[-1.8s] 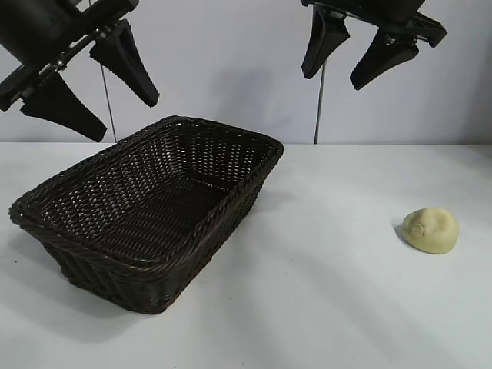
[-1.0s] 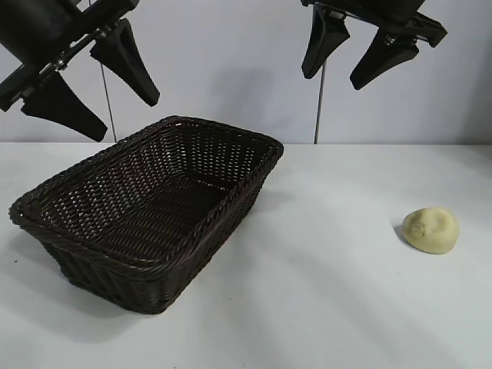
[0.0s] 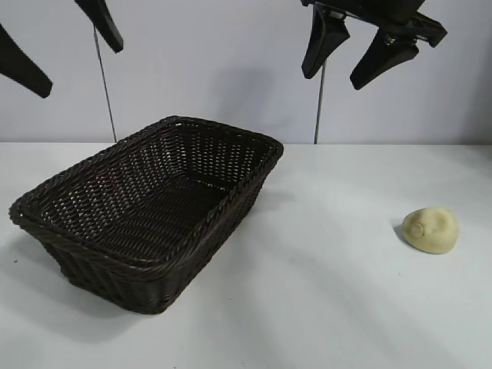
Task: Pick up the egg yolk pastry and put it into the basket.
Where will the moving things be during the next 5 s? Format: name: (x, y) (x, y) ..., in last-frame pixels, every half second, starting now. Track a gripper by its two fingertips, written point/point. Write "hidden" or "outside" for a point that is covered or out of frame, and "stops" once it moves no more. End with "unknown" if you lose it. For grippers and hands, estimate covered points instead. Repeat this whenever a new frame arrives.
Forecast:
dark brown wicker basket: (148, 211) (148, 211) (148, 211) (148, 211) (148, 211) (148, 211) (150, 212) (155, 213) (188, 183) (203, 187) (219, 191)
robot's left gripper: (62, 92)/(111, 63) (25, 205)/(79, 169) (27, 238)/(74, 198) (41, 268)/(86, 229) (38, 305)/(78, 263) (40, 299)/(79, 259) (52, 310)/(82, 280) (68, 293)/(76, 284) (101, 224)/(110, 218) (93, 195)/(102, 191) (108, 205)/(117, 203)

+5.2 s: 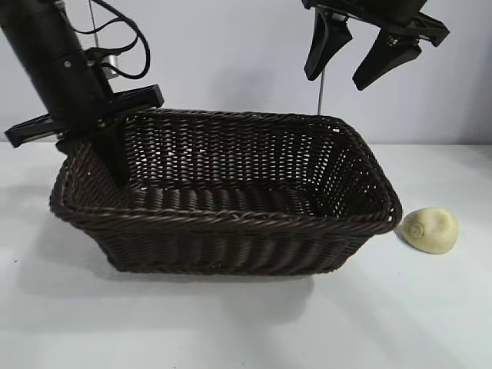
dark brown wicker basket: (224, 192) (228, 201) (219, 210) (218, 214) stops
robot's left gripper: (121, 194)/(129, 192) (135, 198)/(143, 196) (130, 209)/(138, 208) (123, 210)/(149, 204) (108, 187)/(150, 178) (80, 115)/(126, 104) (96, 118)/(142, 94) (117, 123)/(160, 96) (121, 125)/(163, 97) stops
robot's right gripper: (313, 83)/(346, 91) (314, 85)/(347, 93) (315, 86)/(348, 94) (315, 86)/(348, 94) (315, 86)/(348, 94) (315, 86)/(348, 94) (315, 86)/(348, 94) (315, 87)/(348, 94) (316, 90)/(350, 98) (385, 98)/(420, 107) (445, 113)/(483, 118)

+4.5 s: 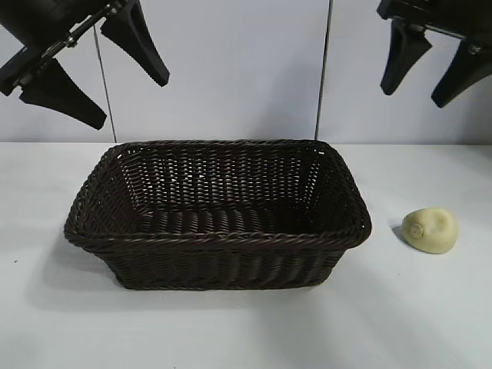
pale yellow egg yolk pastry: (430, 230) (430, 230) (430, 230) (430, 230) (430, 230) (431, 229) (431, 229) (433, 223) (436, 170) (425, 99) (354, 107)
robot's right gripper: (389, 98)/(424, 107) (445, 114)/(483, 118) (434, 170)/(471, 174) (431, 207)/(468, 212) (427, 229)/(463, 233) (429, 237)/(455, 240) (432, 238)/(450, 240) (441, 231)/(444, 231) (441, 184)/(443, 184) (432, 105)/(434, 106) (353, 114)/(355, 115)

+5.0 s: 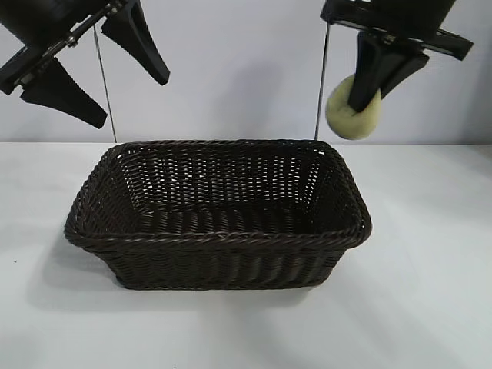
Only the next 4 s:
pale yellow egg yolk pastry: (354, 107) (283, 123) (260, 166) (256, 233) stops
robot's right gripper: (353, 114)/(355, 115) (283, 129)/(284, 130) (260, 174)/(261, 175) (247, 174)/(271, 176) (269, 137)/(299, 141) (343, 101)/(371, 109) (355, 85)/(383, 94) (355, 85)/(383, 94) (358, 100)/(386, 109)

